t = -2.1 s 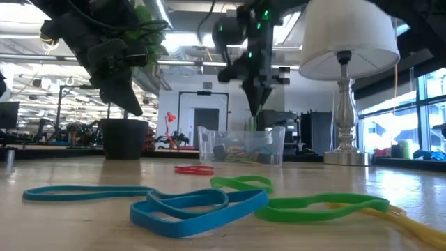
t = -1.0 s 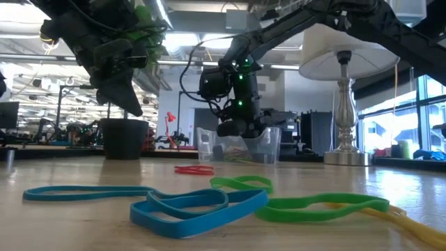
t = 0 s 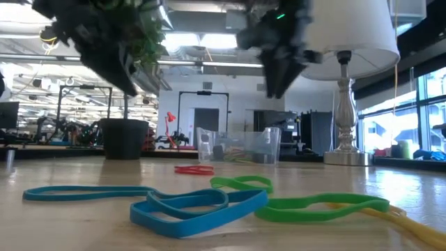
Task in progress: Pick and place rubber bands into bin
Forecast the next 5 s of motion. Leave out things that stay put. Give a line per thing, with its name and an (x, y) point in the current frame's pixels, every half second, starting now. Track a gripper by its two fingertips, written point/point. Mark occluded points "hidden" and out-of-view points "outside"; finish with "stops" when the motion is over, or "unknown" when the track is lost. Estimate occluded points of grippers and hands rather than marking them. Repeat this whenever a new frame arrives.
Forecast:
green rubber band: (242, 184) (242, 184) (242, 184) (239, 178) (237, 152) (249, 102) (235, 140) (235, 144) (234, 148) stops
robot's left gripper: (134, 97)/(134, 97) (174, 79)/(174, 79) (258, 103)/(257, 101) (245, 182)/(241, 187) (244, 132)/(244, 132) (245, 92)/(245, 92) (230, 140)/(230, 140) (228, 146)/(229, 147) (225, 121)/(228, 121) (246, 103)/(246, 103) (230, 122)/(230, 122)
robot's right gripper: (269, 100)/(276, 100) (361, 101)/(365, 104) (408, 119)/(406, 123) (437, 115)/(430, 121) (429, 112)/(423, 118) (404, 111)/(401, 117) (347, 110)/(351, 116) (330, 111)/(335, 117) (331, 112)/(335, 116) (340, 118)/(342, 121) (392, 123)/(392, 123)

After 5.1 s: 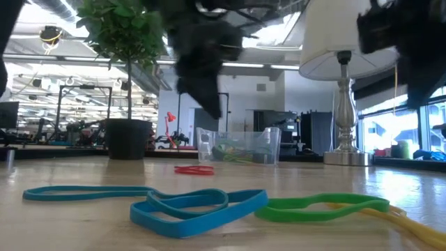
red rubber band: hidden hidden hidden hidden (330, 94) (301, 109) (251, 133) (240, 148) (236, 149) stops
robot's left gripper: (220, 119)/(220, 119) (145, 104)/(145, 104) (124, 103)/(124, 103) (116, 101)/(116, 101) (116, 101)/(116, 101) (121, 102)/(121, 102) (143, 104)/(143, 104) (144, 105)/(144, 105) (138, 101)/(138, 101) (118, 92)/(118, 92) (149, 100)/(149, 100)
robot's right gripper: (410, 112)/(410, 113) outside outside outside (403, 79)/(403, 79) (258, 50)/(258, 50) (236, 109)/(236, 109) (241, 143)/(244, 143) (247, 115)/(254, 117) (273, 91)/(275, 93) (351, 112)/(351, 112)

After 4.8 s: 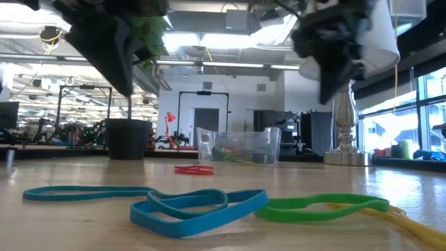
teal rubber band: (131, 199) (131, 199) (131, 198) (139, 175) (175, 91) (213, 110) (244, 129) (246, 144) (244, 147) stops
robot's left gripper: (127, 95)/(127, 95) (171, 119)/(168, 118) (166, 185)/(134, 192) (138, 209)/(137, 209) (183, 67)/(183, 67) (222, 90)/(222, 90) (246, 121)/(246, 121) (246, 137)/(245, 138) (234, 107)/(234, 108) (213, 84)/(213, 84) (191, 103)/(191, 103)
robot's right gripper: (319, 103)/(319, 104) (386, 125)/(386, 125) (393, 125)/(393, 125) (391, 124)/(391, 125) (373, 117)/(373, 118) (353, 115)/(353, 115) (329, 112)/(330, 112) (323, 108)/(324, 109) (327, 111)/(328, 112) (352, 119)/(352, 119) outside

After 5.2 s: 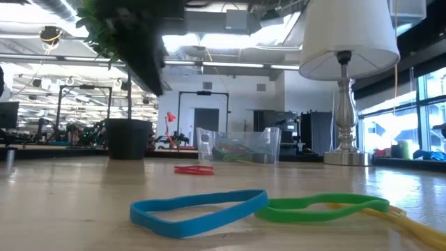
green rubber band: hidden hidden hidden hidden hidden (242, 140) (242, 151) stops
robot's left gripper: (162, 96)/(162, 96) (128, 87)/(128, 87) (117, 83)/(117, 83) (153, 85)/(153, 85) (162, 90)/(162, 90) (163, 89)/(163, 89) (164, 90)/(164, 90) (163, 89)/(163, 89) (161, 90)/(161, 90) (141, 71)/(141, 71) (151, 39)/(152, 33)
robot's right gripper: outside outside outside (388, 98)/(388, 98) (244, 97)/(244, 97) (238, 142)/(239, 142) (240, 147)/(245, 145) (244, 128)/(252, 129) (262, 110)/(263, 110) (353, 152)/(353, 152) outside

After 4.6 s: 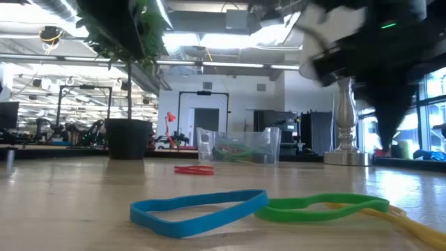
black rubber band: hidden hidden hidden hidden (17, 124) (132, 91) (230, 90) (243, 121) (243, 145) (247, 149) (247, 149)
robot's left gripper: (141, 61)/(141, 61) (146, 40)/(149, 29) outside outside outside (164, 81)/(164, 81) (239, 79)/(239, 79) (248, 139)/(248, 139) (242, 144)/(244, 145) (238, 104)/(242, 103) (238, 93)/(238, 93)
robot's right gripper: (380, 154)/(380, 154) outside outside outside outside outside outside (444, 142)/(444, 143) (444, 143)/(444, 143) outside outside

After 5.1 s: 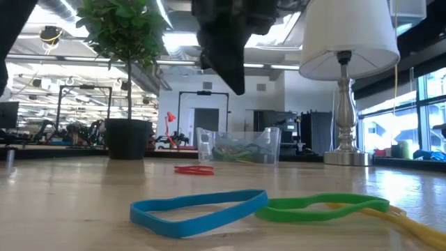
green rubber band: hidden hidden hidden (294, 46) (244, 91) (237, 121) (241, 141) (241, 149) stops
robot's left gripper: (239, 93)/(239, 93) (207, 66)/(207, 66) (150, 76)/(150, 76) (128, 102)/(128, 102) (154, 100)/(154, 100) (157, 92)/(157, 92) (160, 88)/(160, 88) (167, 81)/(167, 81) (163, 84)/(163, 84) (195, 90)/(194, 89) (200, 140)/(204, 138)
robot's right gripper: outside outside outside (353, 67)/(353, 67) (237, 77)/(237, 77) (245, 127)/(246, 127) (248, 129)/(255, 129) (247, 129)/(255, 130) (264, 109)/(264, 109) (345, 102)/(345, 103) (392, 125)/(392, 126)

